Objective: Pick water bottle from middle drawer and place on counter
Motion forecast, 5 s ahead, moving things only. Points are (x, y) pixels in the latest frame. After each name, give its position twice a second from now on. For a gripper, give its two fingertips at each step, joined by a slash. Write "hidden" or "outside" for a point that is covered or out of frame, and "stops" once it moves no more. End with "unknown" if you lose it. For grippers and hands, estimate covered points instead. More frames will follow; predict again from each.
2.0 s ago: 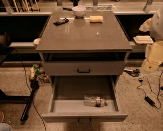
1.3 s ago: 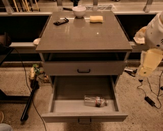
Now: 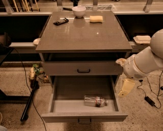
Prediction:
robot gripper with yellow fingers: (119, 96)/(116, 62) (115, 102)/(113, 69) (108, 111)/(106, 80) (102, 115)/(102, 86) (100, 111)/(101, 85) (98, 108)/(100, 84) (96, 105)/(100, 82) (93, 105)/(97, 83) (92, 104)/(95, 86) (92, 104)/(94, 89) (93, 103)/(95, 91)

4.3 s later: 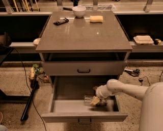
clear plastic water bottle: (95, 101) (96, 101) (98, 101) (100, 100) (102, 95) (104, 91) (111, 78) (114, 73) (115, 64) (117, 50) (117, 43)
robot gripper with yellow fingers: (91, 104)/(94, 88) (92, 104)/(94, 90) (93, 103)/(95, 92) (95, 102)/(96, 93) (97, 99)/(97, 90) (99, 95)/(99, 85) (105, 83)/(105, 73) (108, 78)/(108, 68) (110, 69)/(109, 58) (111, 55)/(109, 44) (112, 49)/(108, 37)

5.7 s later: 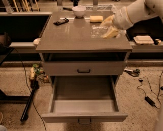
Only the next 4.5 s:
clear plastic water bottle: (108, 32) (100, 28) (95, 28) (93, 30) (92, 31) (92, 32) (92, 36) (93, 36) (94, 37) (94, 38)
robot gripper with yellow fingers: (102, 37)/(100, 25) (95, 33)/(93, 21) (90, 32)/(89, 21) (87, 34)/(87, 23) (87, 35)/(86, 24) (86, 37)/(86, 26) (86, 40)/(86, 29) (87, 40)/(87, 30) (88, 40)/(89, 30) (89, 44)/(92, 27)

